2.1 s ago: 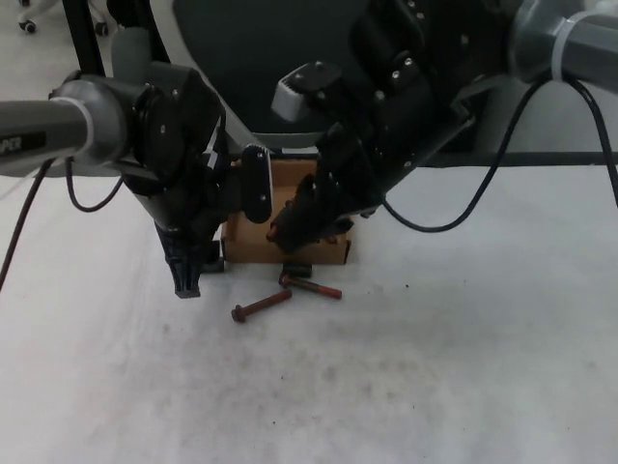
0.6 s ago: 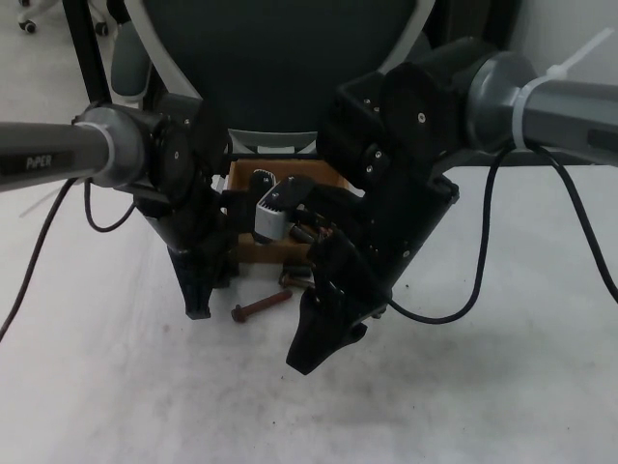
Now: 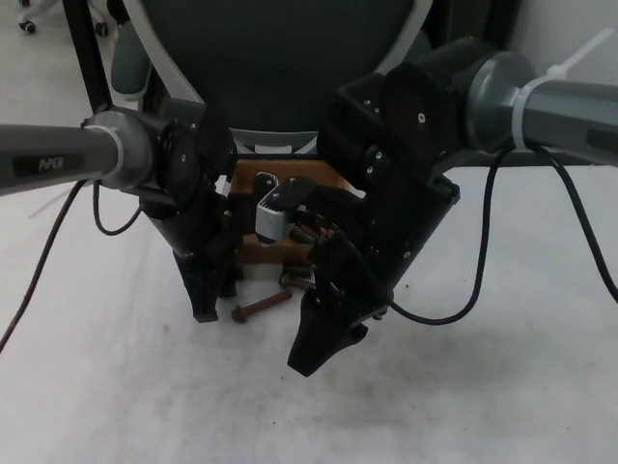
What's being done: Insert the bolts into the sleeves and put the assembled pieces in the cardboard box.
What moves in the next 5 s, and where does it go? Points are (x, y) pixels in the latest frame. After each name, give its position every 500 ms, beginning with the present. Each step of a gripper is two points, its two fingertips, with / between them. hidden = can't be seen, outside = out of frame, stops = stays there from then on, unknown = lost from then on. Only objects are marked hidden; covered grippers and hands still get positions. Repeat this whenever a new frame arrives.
black cylindrical sleeve: (224, 288) (238, 272) (259, 220) (226, 217) (160, 299) (151, 371) (131, 388) (121, 382) (121, 382) (121, 362) (136, 332)
rusty flange bolt: (261, 305) (261, 305) (261, 305) (261, 305) (261, 305) (261, 305) (260, 305) (259, 307) (265, 307) (271, 249) (280, 172)
left gripper: (227, 295)/(233, 275) (238, 281)/(243, 263) (258, 233)/(263, 213) (230, 233)/(231, 209) (167, 320)/(164, 297) (160, 395)/(156, 370) (141, 413)/(135, 385) (131, 407)/(126, 379) (131, 407)/(126, 379) (133, 388)/(126, 360) (148, 356)/(142, 329)
right gripper: (303, 311)/(334, 329) (308, 316)/(340, 332) (328, 324)/(363, 336) (317, 316)/(345, 318) (245, 322)/(252, 285) (267, 332)/(264, 299) (260, 321)/(258, 297) (251, 316)/(253, 297) (244, 313)/(250, 295) (248, 255)/(256, 237) (260, 173)/(269, 154)

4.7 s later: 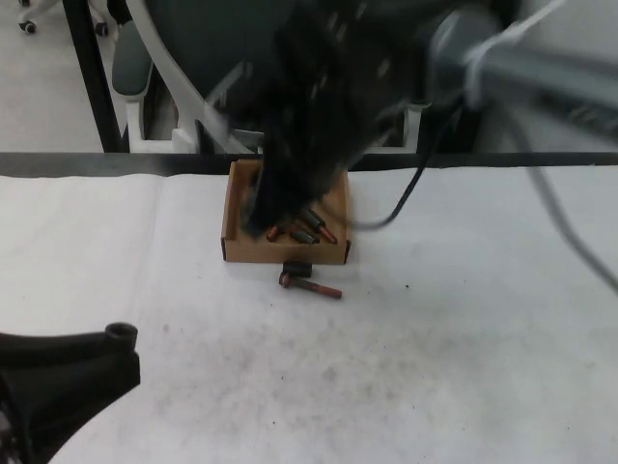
black cylindrical sleeve: (122, 343) (146, 324) (173, 320) (248, 331) (297, 330) (302, 318) (304, 317) (276, 317) (230, 299) (212, 293) (213, 293)
rusty flange bolt: (268, 194) (288, 158) (334, 150) (317, 199) (308, 232) (311, 238) (310, 241) (333, 310) (364, 386) (377, 430) (379, 454)
left gripper: (134, 368)/(127, 340) (157, 347)/(152, 321) (183, 342)/(178, 317) (258, 352)/(253, 326) (306, 351)/(300, 323) (312, 340)/(305, 311) (314, 339)/(307, 310) (287, 335)/(280, 311) (242, 312)/(232, 293) (225, 303)/(213, 286) (226, 305)/(214, 287)
right gripper: (248, 204)/(259, 186) (267, 153)/(275, 132) (318, 140)/(328, 118) (307, 184)/(319, 162) (300, 214)/(312, 191) (299, 223)/(310, 196) (298, 227)/(309, 199) (312, 293)/(321, 275) (343, 370)/(352, 355) (365, 420)/(376, 410) (382, 451)/(396, 446)

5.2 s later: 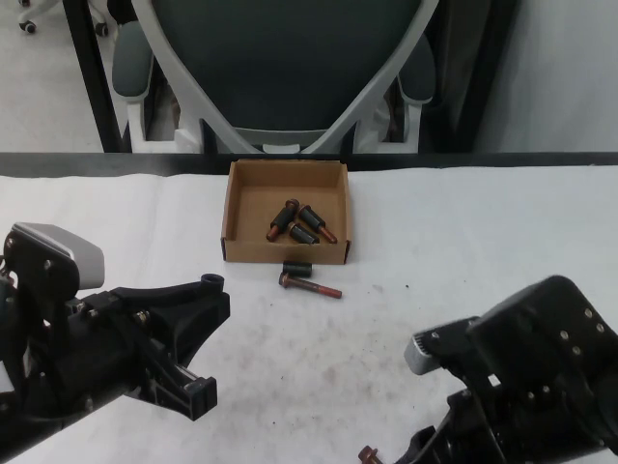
black cylindrical sleeve: (213, 294) (213, 294) (213, 294) (215, 295) (216, 297) (216, 297) (216, 297) (217, 298) (223, 295) (244, 310) (275, 339)
rusty flange bolt: (380, 462) (380, 462) (380, 462) hidden hidden hidden hidden hidden (341, 384) (324, 340) (295, 266)
left gripper: (226, 305)/(214, 287) (226, 305)/(214, 287) (226, 305)/(214, 287) (228, 307)/(216, 288) (229, 308)/(218, 290) (230, 308)/(218, 290) (230, 308)/(218, 290) (231, 309)/(219, 291) (236, 308)/(225, 289) (256, 326)/(247, 304) (284, 357)/(279, 331)
right gripper: (388, 462)/(405, 461) (379, 462)/(398, 460) (371, 462)/(391, 459) outside outside outside outside outside (329, 387)/(341, 372) (310, 343)/(324, 328) (278, 270)/(296, 254)

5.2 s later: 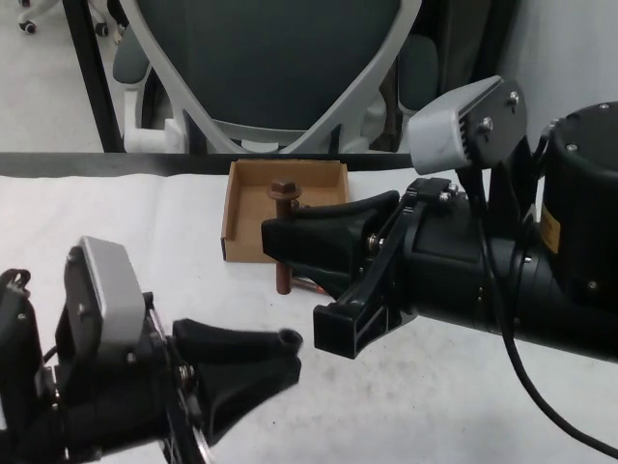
black cylindrical sleeve: (287, 351) (281, 308) (284, 313) (284, 320) (285, 314) (286, 299) (284, 285) (281, 272) (272, 259) (265, 245) (266, 221)
rusty flange bolt: (284, 237) (278, 242) (277, 241) (277, 241) (284, 248) (282, 245) (279, 224) (273, 207) (262, 215) (267, 262) (267, 237)
left gripper: (295, 370)/(292, 342) (292, 326)/(284, 300) (295, 333)/(287, 306) (295, 341)/(288, 313) (295, 335)/(288, 307) (298, 317)/(289, 291) (298, 301)/(286, 277) (296, 286)/(282, 263) (288, 272)/(275, 250) (282, 258)/(271, 235) (280, 234)/(278, 215)
right gripper: (266, 241)/(285, 224) (260, 245)/(280, 227) (258, 243)/(279, 227) (258, 243)/(279, 226) (265, 253)/(286, 234) (263, 248)/(283, 229) (259, 230)/(280, 211) (257, 219)/(279, 198) (269, 248)/(298, 213) (332, 312)/(364, 271) (402, 403)/(432, 364)

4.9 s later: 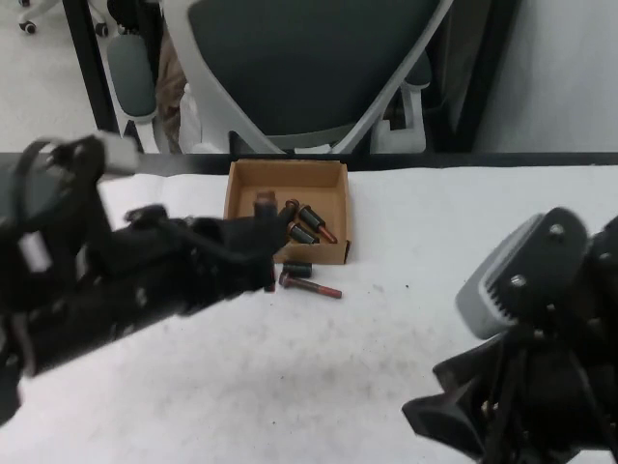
black cylindrical sleeve: (267, 224) (265, 207) (264, 189) (262, 189) (258, 200) hidden hidden hidden hidden (268, 219) (268, 219)
rusty flange bolt: (267, 241) (265, 221) (263, 201) (261, 199) (257, 210) (266, 223) hidden hidden hidden (267, 223) (267, 223)
rusty flange bolt: (311, 286) (311, 286) (311, 286) (311, 286) (311, 286) (311, 286) (311, 285) (311, 285) (310, 284) (322, 261) (389, 219)
left gripper: (281, 238)/(278, 218) (276, 217)/(275, 200) (271, 197)/(272, 181) (267, 195)/(269, 179) (263, 207)/(266, 189) (254, 192)/(263, 169) (245, 174)/(254, 149) (238, 163)/(247, 137) (241, 164)/(252, 141) (251, 170)/(270, 154) (264, 201)/(295, 177)
right gripper: (405, 411)/(436, 371) (392, 374)/(417, 334) (380, 337)/(398, 296) (356, 307)/(374, 272) (325, 282)/(348, 255) (309, 292)/(325, 269) (303, 295)/(316, 275) (301, 293)/(312, 275) (302, 290)/(311, 274) (312, 264)/(322, 250) (372, 220)/(383, 203)

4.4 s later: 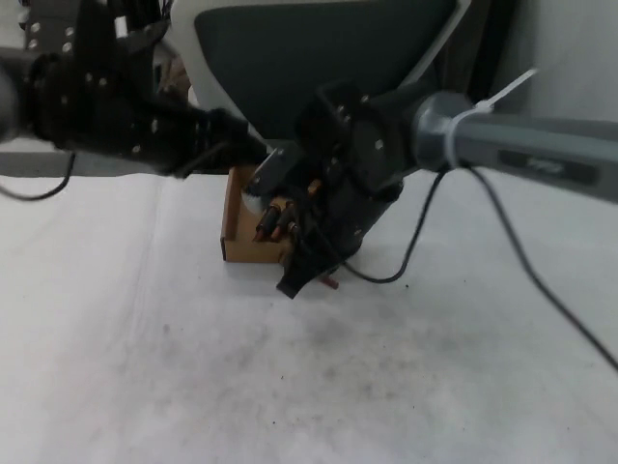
black cylindrical sleeve: (268, 219) (268, 219) (268, 219) hidden hidden hidden (269, 219) (270, 217) (273, 211) stops
rusty flange bolt: (309, 270) (376, 227) (442, 185) (464, 212) (474, 223) (477, 222) (478, 222) (483, 220) (483, 220) (486, 226) (491, 229)
black cylindrical sleeve: hidden hidden (298, 268) (298, 268) (298, 268) (298, 268) (298, 268) (298, 268) (298, 268) (298, 268) (299, 281)
left gripper: (248, 164)/(266, 150) (261, 195)/(290, 172) (274, 225)/(314, 194) (292, 247)/(317, 219) (298, 263)/(315, 240) (290, 274)/(306, 254) (271, 274)/(285, 254) (271, 270)/(286, 249) (276, 260)/(290, 240) (281, 256)/(294, 237) (290, 263)/(304, 247)
right gripper: (300, 273)/(310, 259) (360, 229)/(371, 213) (419, 185)/(432, 166) (443, 212)/(456, 195) (454, 223)/(468, 205) (457, 222)/(471, 205) (458, 222)/(472, 205) (462, 220)/(476, 203) (462, 220)/(476, 203) (464, 226)/(479, 209) (470, 229)/(484, 211)

